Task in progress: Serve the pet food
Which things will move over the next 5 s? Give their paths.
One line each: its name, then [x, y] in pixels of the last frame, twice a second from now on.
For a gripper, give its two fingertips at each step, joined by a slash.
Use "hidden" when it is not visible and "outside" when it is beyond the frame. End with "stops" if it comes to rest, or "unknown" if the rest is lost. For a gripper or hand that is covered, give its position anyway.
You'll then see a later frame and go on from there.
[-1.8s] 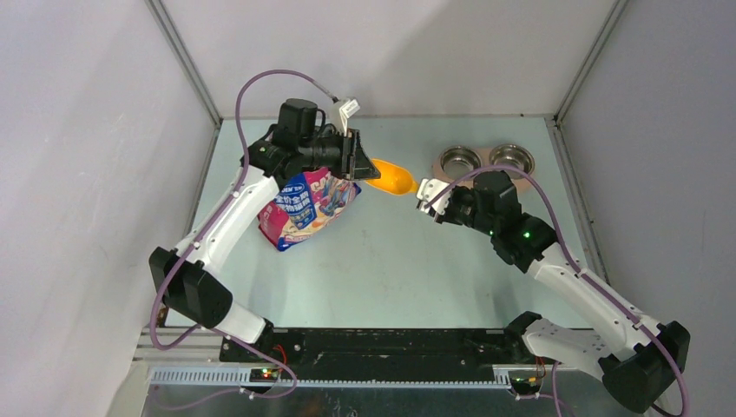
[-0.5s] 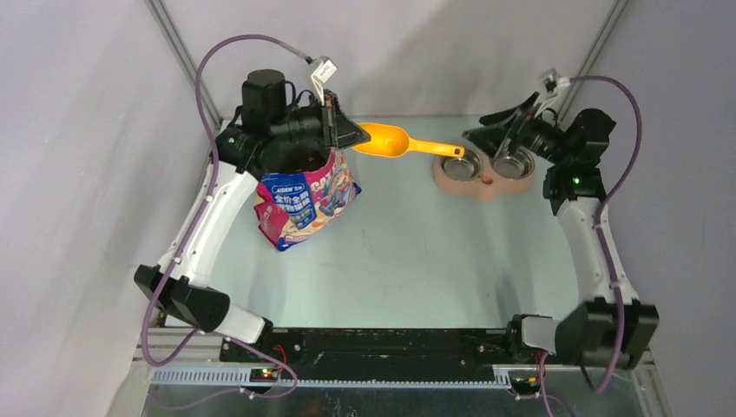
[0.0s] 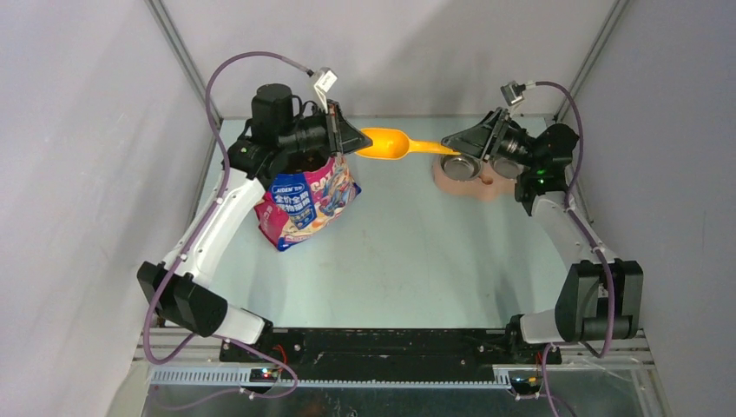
yellow plastic scoop: [401, 145] [403, 147] [403, 147] [405, 147] [405, 147] [400, 153] [419, 142] [426, 142] stops
robot's left gripper: [371, 141]/[372, 141] [372, 143]/[372, 143] [375, 144]/[375, 144] [378, 145]/[378, 145] [377, 145]/[378, 145] [368, 145]/[381, 150] [318, 112]/[344, 119] [260, 100]/[296, 108] [257, 121]/[291, 131] [270, 136]/[294, 145] [264, 125]/[294, 134]
robot's right gripper: [443, 139]/[443, 138] [435, 146]/[435, 145] [427, 150]/[425, 150] [432, 147]/[429, 148] [430, 149]/[429, 149] [427, 152]/[426, 152] [448, 144]/[448, 145] [458, 146]/[458, 146] stops

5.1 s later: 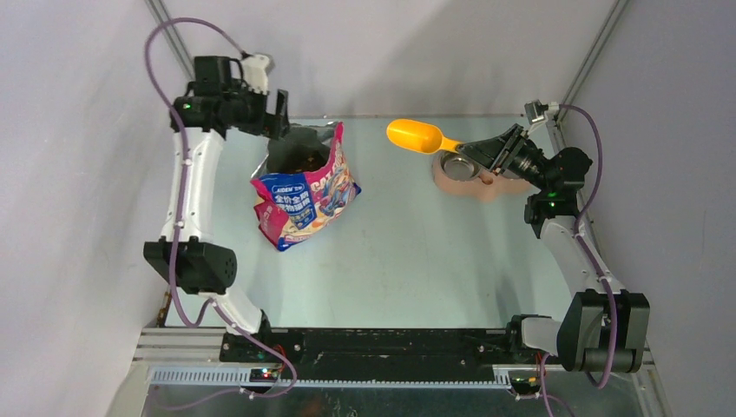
yellow plastic scoop: [429, 139] [429, 141] [429, 141] [429, 141] [429, 141] [424, 141] [395, 142] [384, 150] [367, 171] [369, 182] [381, 185]
pink and blue pet food bag: [305, 188] [305, 187] [304, 186] [305, 187] [305, 186] [304, 186] [304, 189] [304, 196] [313, 199] [329, 203] [342, 208]
robot's left gripper: [259, 121]/[290, 130] [244, 128]/[271, 125] [260, 145]/[281, 139] [261, 134]/[282, 130] [271, 149]/[289, 142] [288, 153]/[294, 151] [285, 150]/[285, 150] [261, 153]/[261, 153] [288, 162]/[288, 162] [327, 166]/[327, 166] [352, 169]/[352, 169]
robot's right gripper: [458, 146]/[458, 146] [458, 146]/[458, 146] [458, 146]/[459, 146] [458, 146]/[458, 147] [458, 146]/[459, 147] [456, 147]/[457, 147] [423, 141]/[425, 139] [402, 141]/[406, 138] [384, 163]/[388, 160] [380, 179]/[386, 176] [385, 189]/[390, 188]

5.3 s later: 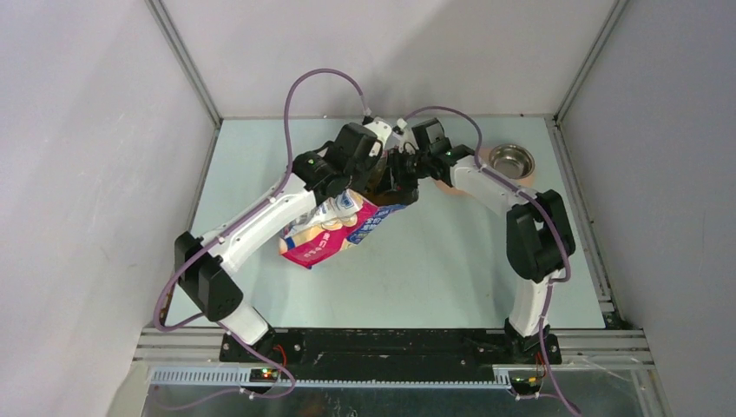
yellow plastic scoop: hidden hidden hidden [370, 185] [379, 183] [385, 184] [386, 186] [383, 183] [384, 186] [393, 189] [403, 187]
portion of brown kibble: hidden hidden hidden [357, 186] [368, 184] [373, 184] [375, 188] [372, 185] [372, 186] [379, 190] [389, 187]
robot's left gripper: [361, 175]/[361, 175] [353, 176]/[353, 176] [352, 179]/[352, 179] [353, 182]/[353, 182] [355, 187]/[355, 187] stops
robot's right gripper: [374, 193]/[379, 194] [358, 196]/[361, 198] [357, 193]/[359, 196] [382, 180]/[384, 183] [401, 176]/[403, 179] [408, 177]/[409, 180] [409, 180]/[411, 183] [407, 176]/[408, 179] [410, 180]/[410, 183] [419, 182]/[418, 185] [430, 181]/[430, 185]

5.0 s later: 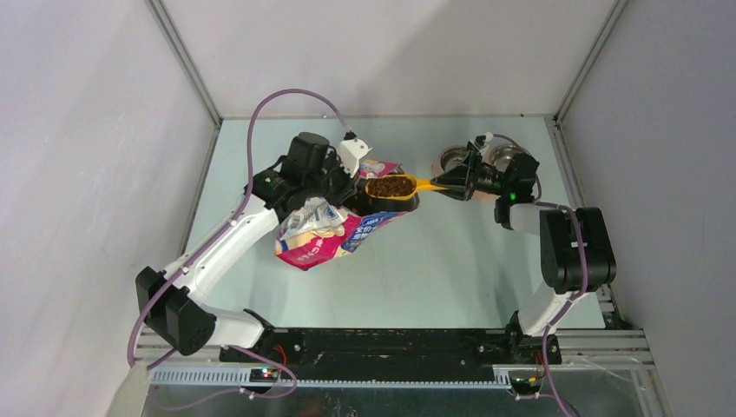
yellow plastic scoop: [404, 187] [412, 187] [420, 188] [426, 187] [431, 187] [413, 192] [414, 189] [423, 186] [431, 186] [442, 178] [454, 172]
portion of brown kibble: [390, 187] [398, 187] [406, 188] [413, 187] [417, 187] [400, 193] [401, 189] [410, 185] [417, 184] [429, 177] [442, 169]
robot's right gripper: [431, 181]/[430, 185] [439, 181]/[438, 184] [447, 183]/[446, 186] [453, 183]/[452, 187] [458, 184]/[457, 187] [432, 184]/[433, 187] [443, 184]/[443, 188] [450, 182]/[449, 186] [458, 182]/[457, 185] [470, 176]/[469, 180] [484, 172]/[482, 176]

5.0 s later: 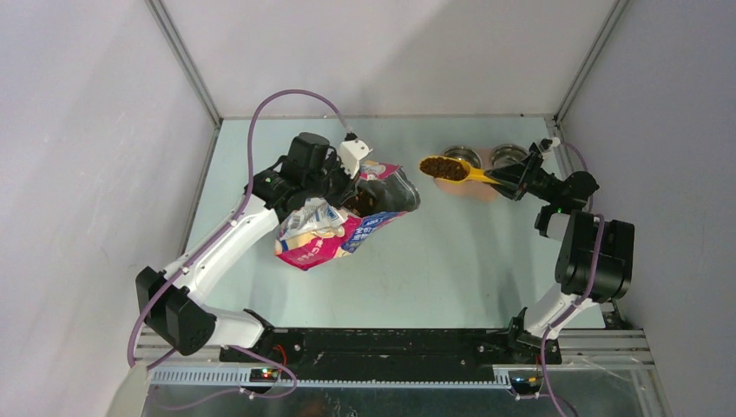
yellow plastic scoop: [455, 172] [467, 166] [476, 158] [479, 155] [481, 156] [481, 158] [482, 159] [481, 161] [486, 163] stops
portion of brown kibble: [443, 168] [455, 162] [464, 154] [469, 150] [470, 151] [471, 154] [472, 155] [471, 157] [476, 159] [473, 161] [468, 161]
robot's right gripper: [485, 172]/[483, 176] [496, 167]/[494, 171] [504, 161]/[503, 165] stops

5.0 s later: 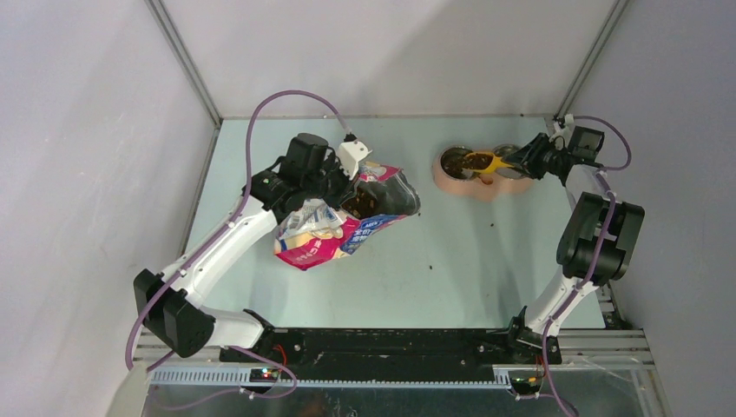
yellow plastic scoop: [488, 164] [488, 159] [488, 155] [489, 151] [489, 132] [455, 140] [415, 172] [405, 192] [395, 191] [379, 196] [366, 202]
robot's right gripper: [504, 160]/[507, 164] [505, 155]/[509, 159] [497, 154]/[502, 157] [492, 149]/[499, 149] [498, 135]/[505, 135] [475, 130]/[480, 128] [439, 171]/[442, 167] [422, 190]/[426, 186] [403, 188]/[408, 184] [384, 195]/[390, 191] [369, 202]/[374, 200]

